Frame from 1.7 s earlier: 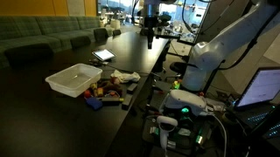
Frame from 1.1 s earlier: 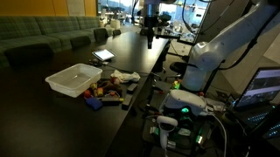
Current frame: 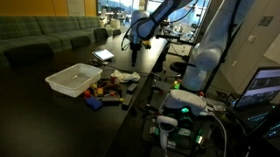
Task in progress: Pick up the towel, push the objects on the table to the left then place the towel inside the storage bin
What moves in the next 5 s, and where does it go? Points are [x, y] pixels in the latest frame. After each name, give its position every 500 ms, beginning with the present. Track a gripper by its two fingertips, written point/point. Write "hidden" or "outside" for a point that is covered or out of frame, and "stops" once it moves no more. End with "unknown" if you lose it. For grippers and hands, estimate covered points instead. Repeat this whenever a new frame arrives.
white towel: [126, 77] [126, 77] [126, 77] [126, 77] [126, 77] [127, 75] [133, 73] [141, 72] [148, 74] [148, 77] [145, 82]
gripper: [134, 61]/[133, 66] [132, 69]/[131, 74] [128, 72]/[127, 77] [128, 74]/[126, 79] [128, 76]/[128, 79] [130, 76]/[129, 77] [137, 73]/[136, 73] [145, 70]/[145, 71] [151, 72]/[151, 72] [151, 75]/[151, 76] [144, 83]/[145, 84]

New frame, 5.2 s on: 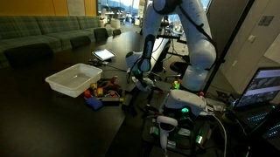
white towel: [143, 84] [141, 88] [139, 92] [137, 96] [133, 102] [126, 110] [120, 116] [114, 116] [115, 114] [123, 108] [133, 104]
blue block: [94, 103] [93, 103] [91, 104] [87, 104] [82, 104] [78, 104] [71, 104] [67, 103] stops
brown plush toy with red hat: [110, 86] [110, 86] [109, 86] [109, 87] [108, 87] [106, 89] [105, 90] stops
dark grey eraser: [110, 101] [109, 102] [107, 104] [103, 107] [97, 110] [94, 112] [87, 114] [80, 115] stops
dark grey eraser: [127, 102] [127, 102] [126, 102] [124, 105] [121, 110] [115, 121] [110, 128] [108, 130] stops
dark grey eraser: [130, 89] [127, 91] [123, 94] [118, 97] [112, 101] [104, 104] [96, 106] [91, 105] stops
small yellow block: [121, 100] [121, 100] [121, 101] [119, 103] [115, 105] [110, 111] [101, 115] [94, 113] [91, 113] stops
red-orange toy fruit: [87, 94] [87, 94] [87, 94] [87, 94] [87, 94] [83, 94] [81, 95] stops
yellow tub with orange lid: [100, 92] [100, 92] [100, 92] [99, 92] [97, 93] [94, 93] stops
white cord: [112, 94] [111, 95] [108, 96] [104, 98] [96, 100] [90, 102] [82, 104] [78, 104] stops
gripper: [143, 86]/[144, 86] [141, 90]/[142, 91] [137, 95]/[137, 95] [134, 98]/[134, 99] [129, 103]/[130, 104] [123, 112]/[124, 113] [113, 119]/[113, 120] [104, 118]/[103, 119] [105, 115]/[105, 116] [121, 108]/[121, 109] [134, 105]/[134, 106]

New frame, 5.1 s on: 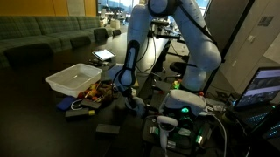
white towel: [135, 104] [136, 107] [135, 116] [134, 125] [128, 131] [118, 136] [114, 133] [116, 123] [124, 107] [132, 92] [133, 84]
dark grey eraser: [108, 130] [108, 130] [108, 130] [108, 130] [103, 130] [96, 129] [90, 129] [87, 129] stops
gripper: [135, 106]/[135, 106] [137, 110]/[137, 111] [137, 120]/[138, 121] [138, 129]/[139, 130] [129, 135]/[129, 136] [115, 139]/[116, 141] [103, 143]/[103, 145] [112, 129]/[112, 130] [128, 105]/[128, 105] [135, 89]/[136, 90] [133, 81]/[133, 81]

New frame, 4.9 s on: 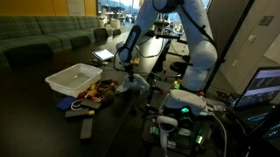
white towel: [133, 85] [133, 83] [127, 88] [121, 93] [115, 103] [105, 113] [102, 117] [110, 109] [117, 98] [123, 85] [122, 80]
blue block: [66, 103] [66, 103] [65, 104] [64, 104] [55, 106] [52, 104] stops
brown plush toy with red hat: [105, 91] [105, 91] [100, 96] [95, 101] [81, 111] [67, 117] [64, 119] stops
dark grey eraser: [77, 115] [77, 115] [72, 119] [67, 123] [53, 133] [39, 141] [30, 144] stops
dark grey eraser: [87, 129] [87, 129] [86, 132] [85, 134] [85, 137] stops
dark grey eraser: [91, 104] [91, 104] [86, 109] [81, 115] [60, 123] [42, 128] [35, 130] stops
small yellow block: [91, 113] [91, 113] [88, 117] [84, 122] [71, 133] [64, 139] stops
red-orange toy fruit: [81, 96] [81, 96] [79, 96] [78, 97] [73, 99] [70, 100] stops
yellow tub with orange lid: [92, 94] [92, 94] [87, 97] [82, 101] [69, 106] [58, 110] [55, 110] stops
white cord: [77, 104] [77, 104] [74, 107] [70, 109] [57, 113] [48, 116] [45, 117] stops
gripper: [134, 81]/[134, 82] [129, 81]/[128, 82] [123, 87]/[123, 87] [115, 94]/[115, 95] [108, 105]/[107, 105] [98, 117]/[97, 118] [95, 121]/[94, 122] [113, 110]/[112, 110] [127, 93]/[126, 94] [127, 80]/[126, 80] [119, 77]/[119, 78]

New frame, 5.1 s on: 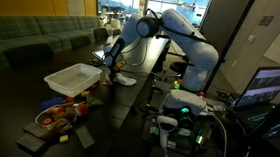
white towel: [121, 80] [118, 82] [110, 90] [101, 98] [93, 107] [92, 108] [97, 104] [104, 97] [106, 94] [101, 96] [95, 99]
blue block: [52, 104] [52, 104] [52, 104] [50, 104] [46, 103] stops
brown plush toy with red hat: [65, 119] [65, 119] [65, 120] [65, 121] [58, 129] [53, 133] stops
dark grey eraser: [30, 144] [30, 144] [30, 144] [30, 144] [18, 149] [10, 152] stops
dark grey eraser: [85, 137] [85, 137] [85, 137] [85, 137] [85, 141] [85, 143] stops
dark grey eraser: [35, 130] [35, 130] [35, 130] [35, 131] [25, 136] [18, 140] stops
red-orange toy fruit: [70, 100] [70, 100] [70, 100] [66, 101] [62, 102] stops
yellow tub with orange lid: [56, 111] [56, 111] [56, 111] [56, 111] [53, 113] [52, 114] stops
white cord: [45, 117] [45, 117] [45, 117] [44, 117] [40, 118] [38, 119] stops
gripper: [117, 78]/[117, 79] [110, 83]/[110, 84] [104, 89]/[103, 89] [93, 100]/[92, 100] [82, 113]/[81, 114] [80, 115]/[79, 116] [93, 104]/[92, 104] [106, 94]/[105, 94] [104, 92]/[104, 93] [95, 95]/[94, 96] [85, 102]/[84, 103]

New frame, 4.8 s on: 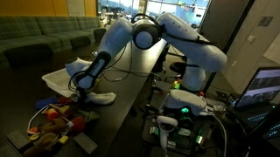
white towel: [96, 98] [93, 101] [90, 103] [90, 104] [104, 99] [113, 97] [113, 104] [108, 114] [98, 121] [83, 118] [68, 97]
brown plush toy with red hat: [53, 133] [52, 134] [51, 135] [50, 136] [50, 136] [50, 136] [50, 136] [50, 136] [48, 136] stops
dark grey eraser: [85, 143] [85, 143] [85, 143] [85, 143] [85, 143] [85, 143] [85, 143] [85, 143] [84, 144] [81, 147] [81, 147]
dark grey eraser: [18, 140] [14, 142] [10, 144] [7, 146] stops
yellow tub with orange lid: [52, 114] [49, 115] [46, 117] [43, 118] stops
white cord: [38, 119] [36, 120] [33, 120] stops
gripper: [89, 99]/[88, 99] [78, 108]/[77, 110] [72, 115]/[71, 116] [85, 102]/[85, 103] [106, 93]/[105, 94] [116, 96]/[116, 97] [112, 105]/[112, 107] [105, 117]/[105, 118] [89, 124]/[89, 126] [73, 127]/[73, 128] [59, 100]/[58, 101]

